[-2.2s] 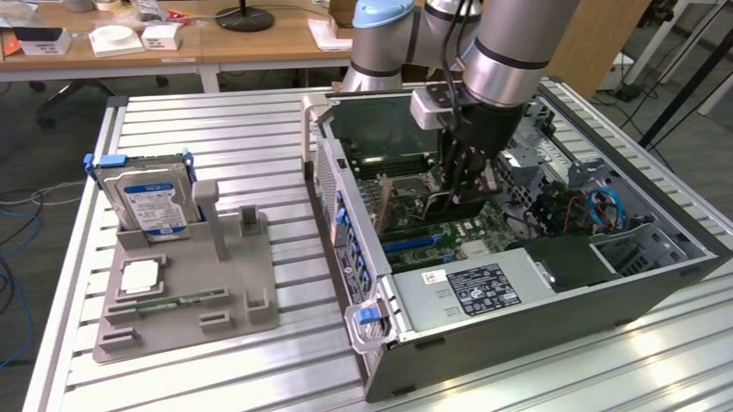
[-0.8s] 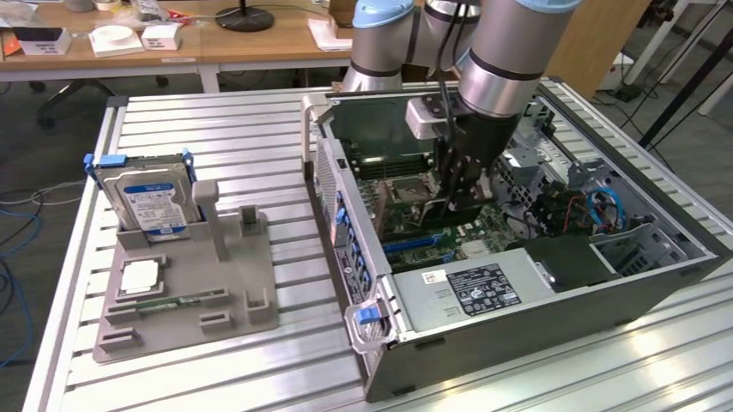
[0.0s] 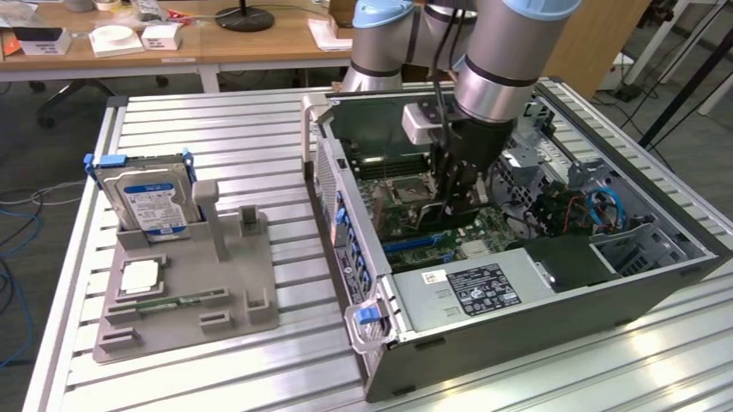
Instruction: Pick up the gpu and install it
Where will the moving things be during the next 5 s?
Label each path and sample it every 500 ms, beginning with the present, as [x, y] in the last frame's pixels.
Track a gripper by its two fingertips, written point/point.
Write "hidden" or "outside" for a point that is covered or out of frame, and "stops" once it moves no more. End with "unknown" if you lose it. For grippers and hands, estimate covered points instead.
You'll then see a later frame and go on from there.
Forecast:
black robot gripper: [442, 214]/[440, 208] [440, 216]/[438, 210] [438, 218]/[436, 212] [436, 220]/[434, 214] [435, 220]/[433, 215] [434, 221]/[431, 215] [432, 222]/[430, 216] stops

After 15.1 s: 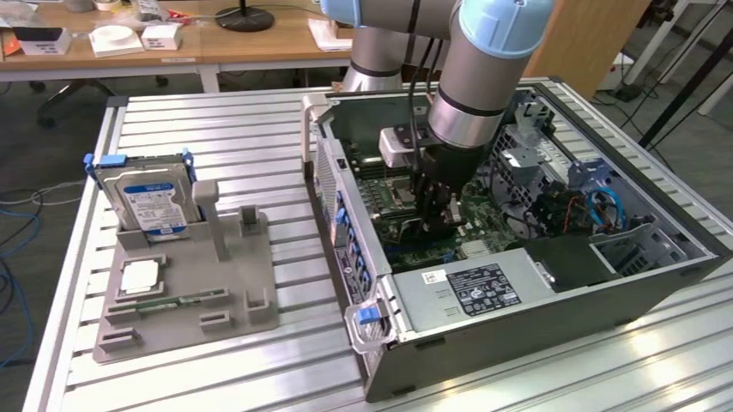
black robot gripper: [425, 231]/[423, 225] [425, 231]/[423, 225] [425, 231]/[423, 225] [425, 231]/[423, 225] [425, 231]/[423, 225] [426, 236]/[420, 221] [427, 238]/[419, 216] [428, 234]/[420, 212] [429, 230]/[421, 208] [430, 225]/[422, 203] [432, 220]/[424, 199]

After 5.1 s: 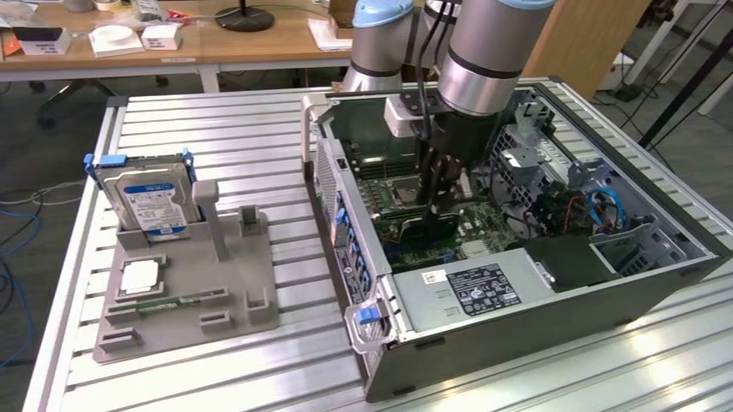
black robot gripper: [432, 219]/[424, 198] [431, 217]/[424, 201] [429, 215]/[424, 204] [428, 214]/[425, 207] [427, 214]/[425, 209] [426, 216]/[424, 212] [425, 219]/[423, 214] [425, 221]/[422, 217] [423, 216]/[421, 212] [421, 211]/[419, 207] [418, 209]/[416, 204]

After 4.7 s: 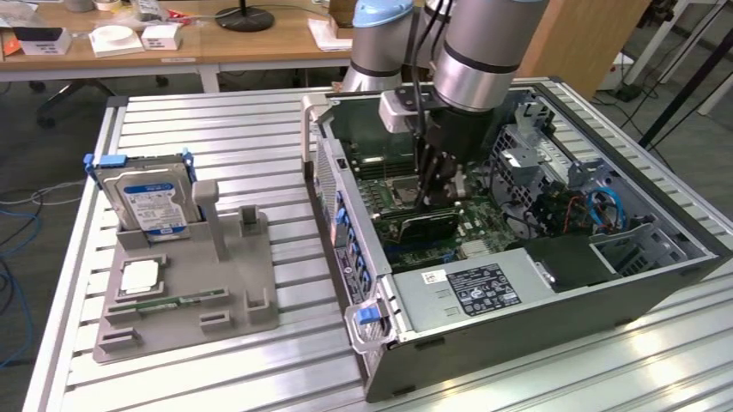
black robot gripper: [420, 209]/[418, 205] [417, 209]/[415, 204] [414, 208]/[412, 204] [413, 208]/[410, 204] [411, 208]/[409, 204] [409, 208]/[407, 204] [399, 210]/[397, 205] [388, 212]/[387, 208] [380, 215]/[378, 210] [375, 216]/[374, 211] [372, 216]/[371, 212]

